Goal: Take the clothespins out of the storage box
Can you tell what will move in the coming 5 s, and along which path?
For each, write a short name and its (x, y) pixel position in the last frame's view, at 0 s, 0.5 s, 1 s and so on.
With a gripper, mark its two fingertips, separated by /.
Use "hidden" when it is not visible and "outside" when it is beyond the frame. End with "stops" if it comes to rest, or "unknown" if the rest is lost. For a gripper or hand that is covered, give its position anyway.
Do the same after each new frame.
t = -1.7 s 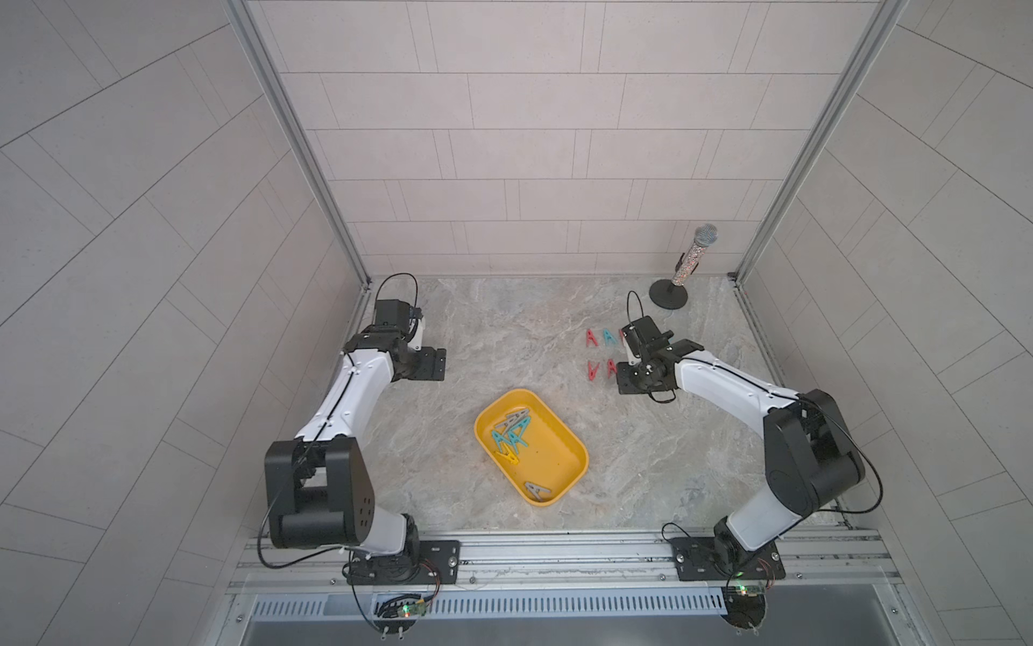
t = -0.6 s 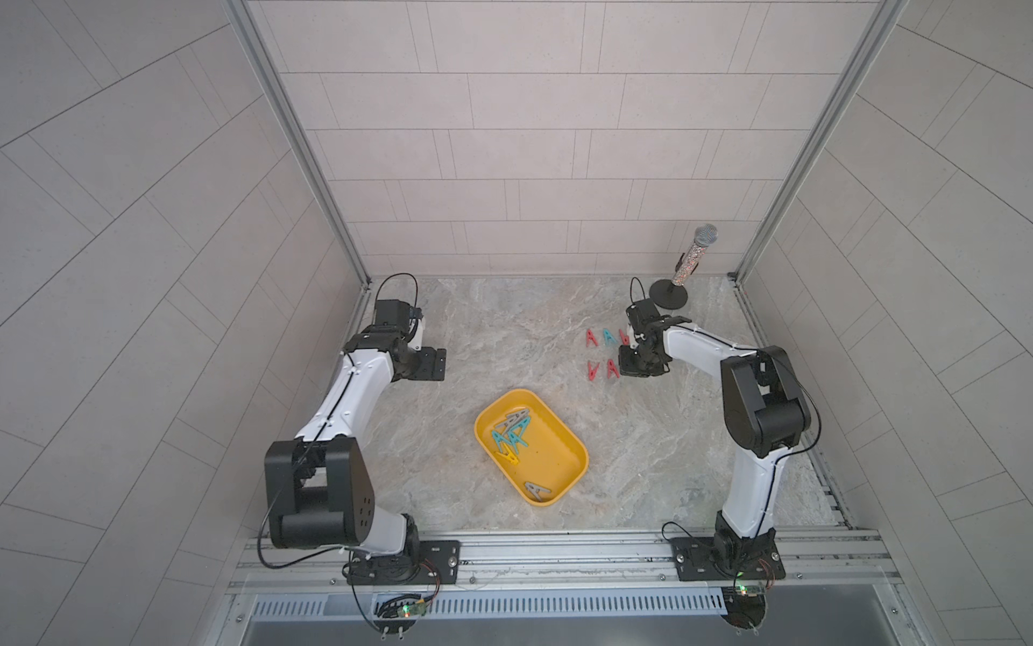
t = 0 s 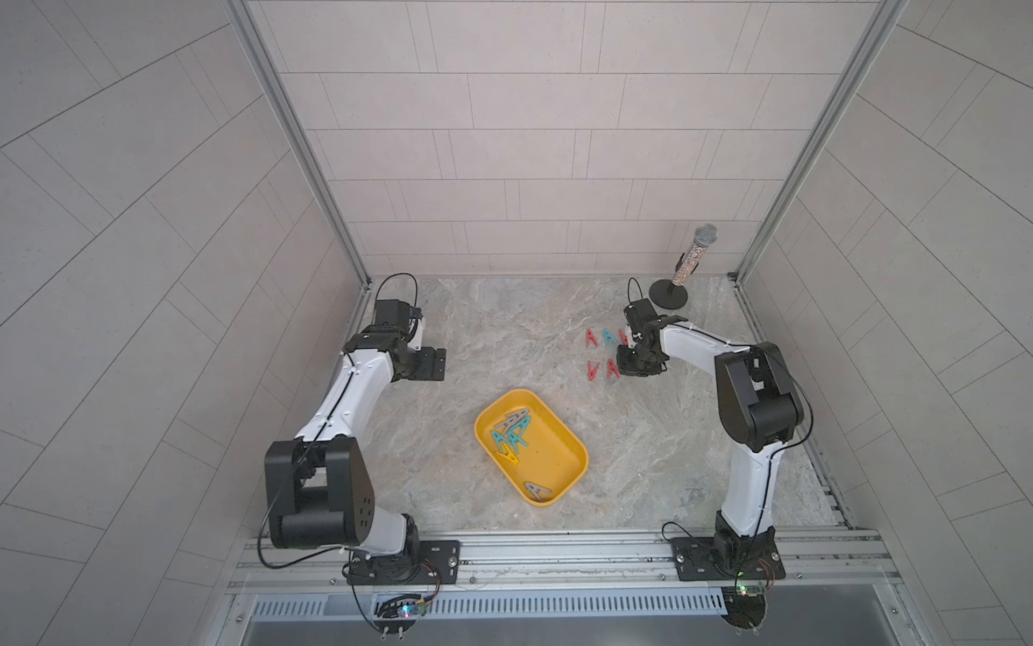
teal clothespin: (516, 439) (516, 439) (516, 439) (516, 439) (516, 439) (516, 439) (516, 439) (515, 438) (518, 433) (523, 423) (540, 410)
right gripper: (626, 371)/(626, 360) (626, 364)/(626, 353) (620, 358)/(619, 345) (578, 387)/(577, 376) (534, 428)/(537, 417) (520, 441)/(525, 431) (517, 442)/(522, 433) (515, 441)/(520, 434) (518, 437)/(522, 432) (526, 429)/(529, 423) (543, 416)/(546, 410)

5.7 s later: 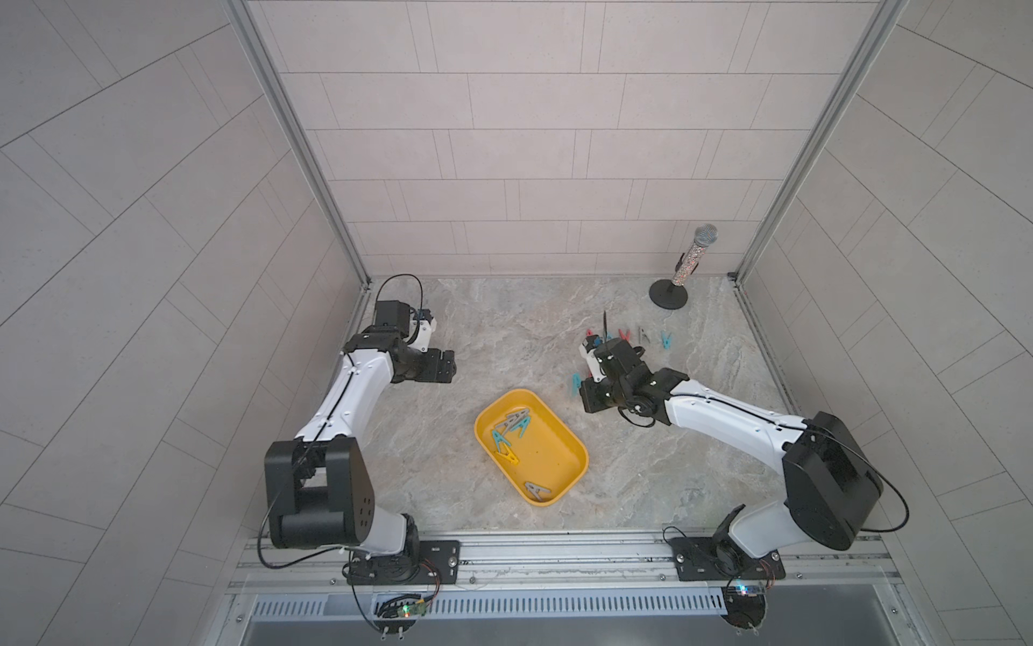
teal clothespin: (579, 386) hidden hidden hidden hidden hidden hidden (650, 367) hidden hidden hidden
right gripper: (581, 392)/(583, 386) (625, 381)/(626, 375) (647, 371)/(649, 365) (648, 371)/(649, 364) (649, 370)/(649, 363) (648, 371)/(648, 361) (646, 363)/(646, 352) (646, 347)/(646, 334) (601, 378)/(599, 367) (562, 406)/(563, 395) (524, 434)/(527, 424)

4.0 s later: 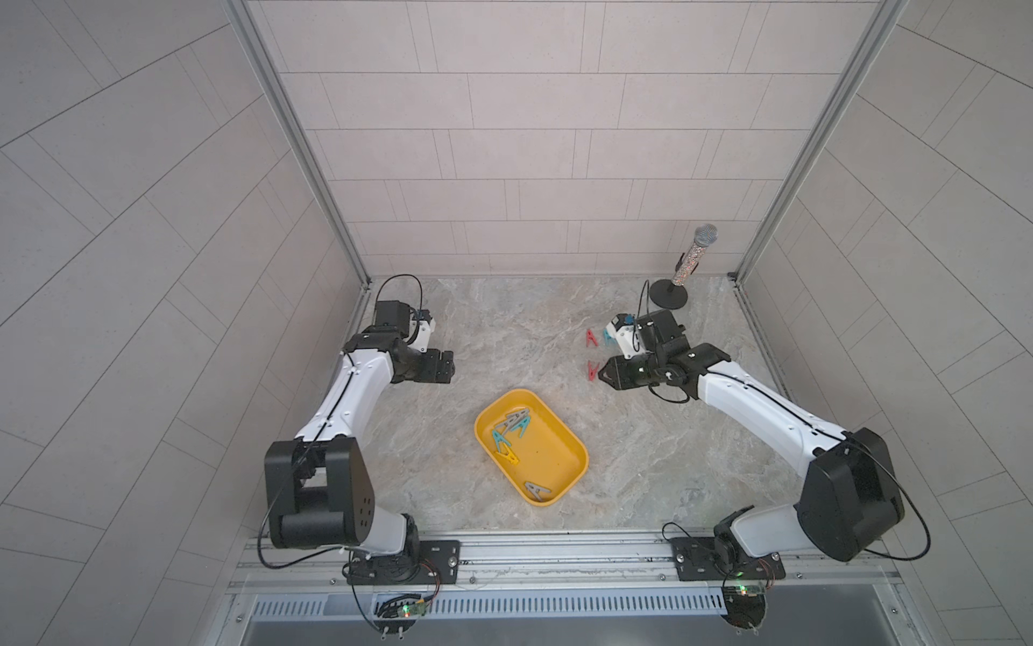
yellow clothespin: (508, 452) hidden hidden hidden hidden hidden hidden hidden hidden hidden (529, 418)
teal clothespin: (499, 438) (499, 438) (499, 438) hidden hidden hidden hidden hidden (557, 484) stops
right gripper: (600, 378)/(599, 367) (562, 406)/(563, 395) (523, 434)/(527, 424) (500, 451)/(506, 442) (503, 450)/(508, 441) (511, 449)/(516, 442) (517, 450)/(521, 443) (518, 450)/(522, 443) (520, 445)/(523, 439) (524, 436)/(527, 429) (528, 426)/(531, 420)

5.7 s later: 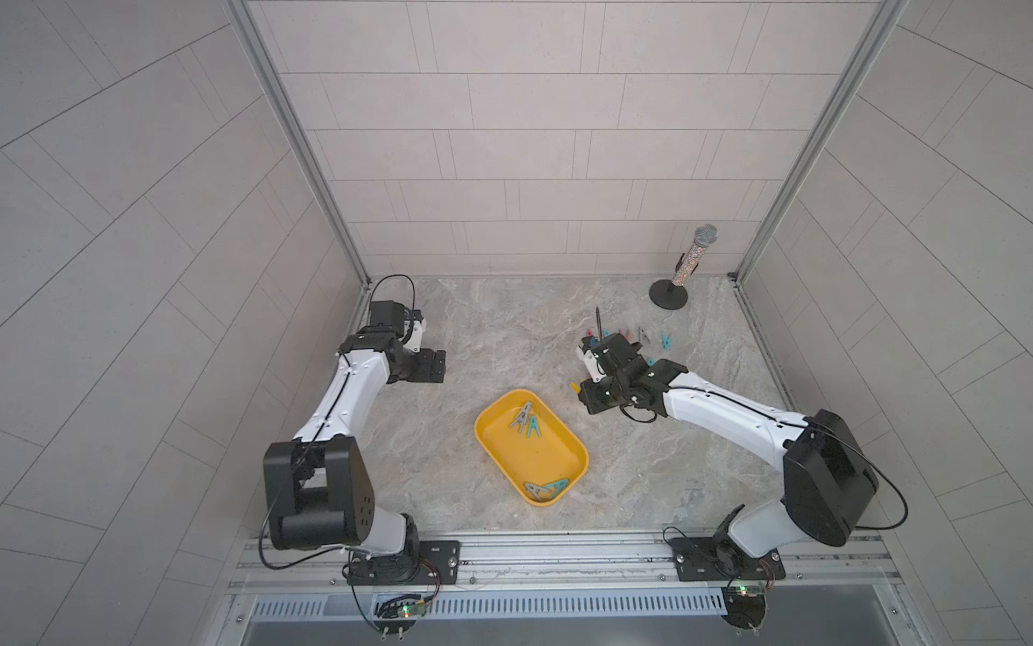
yellow clothespin: (579, 389) hidden hidden hidden hidden (665, 365) hidden (665, 365) stops
right gripper: (579, 394)/(581, 388) (630, 381)/(632, 375) (659, 371)/(661, 365) (665, 366)/(667, 359) (666, 362)/(667, 353) (666, 358)/(667, 348) (629, 367)/(629, 355) (565, 403)/(567, 392) (533, 428)/(538, 418) (523, 431)/(532, 423) (521, 430)/(531, 423)

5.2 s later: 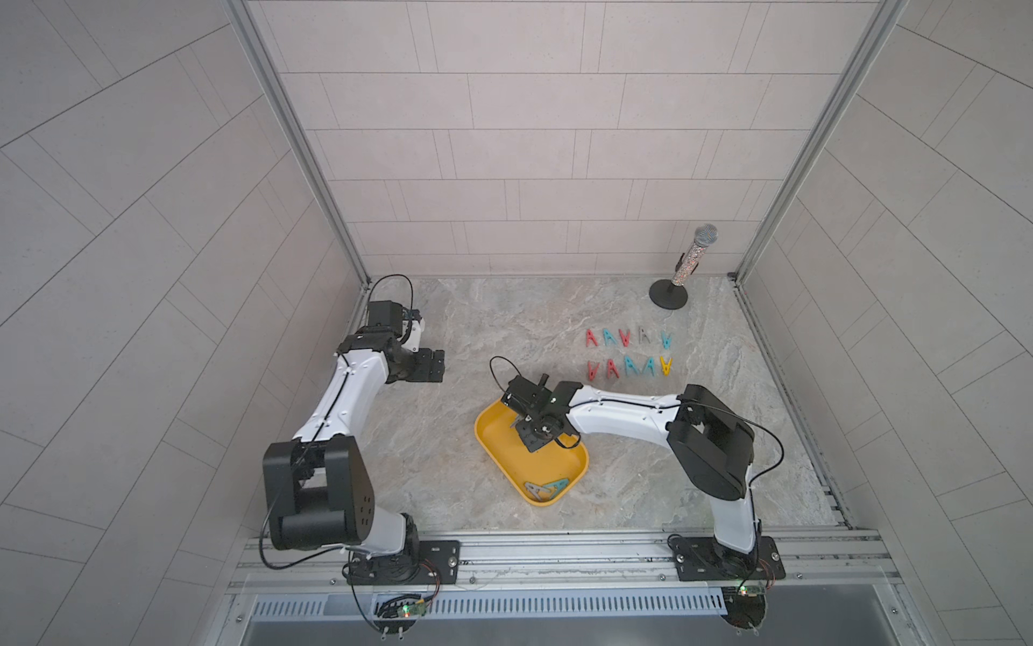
teal clothespin: hidden hidden hidden (534, 405) hidden hidden hidden hidden (592, 402) (592, 402) hidden
right gripper: (521, 430)/(531, 423) (525, 428)/(529, 423) (526, 428)/(531, 423) (531, 416)/(536, 411) (559, 404)/(563, 398) (594, 392)/(597, 386) (592, 404)/(596, 397) (591, 404)/(594, 397) (591, 402)/(595, 392) (591, 391)/(594, 380) (566, 400)/(571, 389)

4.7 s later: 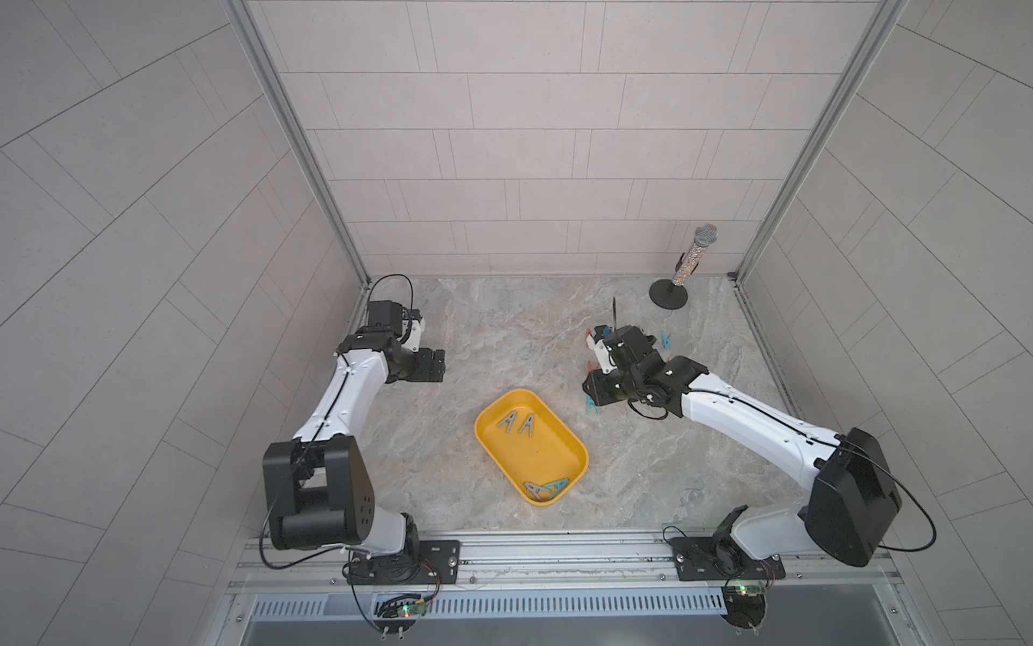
grey clothespin: (528, 425) hidden hidden hidden hidden hidden hidden hidden (529, 413) (560, 388) hidden
right gripper: (583, 389)/(586, 378) (552, 409)/(558, 399) (522, 428)/(530, 420) (515, 426)/(525, 420) (520, 428)/(529, 422) (520, 428)/(528, 422) (522, 427)/(528, 422) (523, 425)/(528, 420) (526, 417)/(531, 412) (557, 391)/(562, 386) (597, 387)/(602, 382)

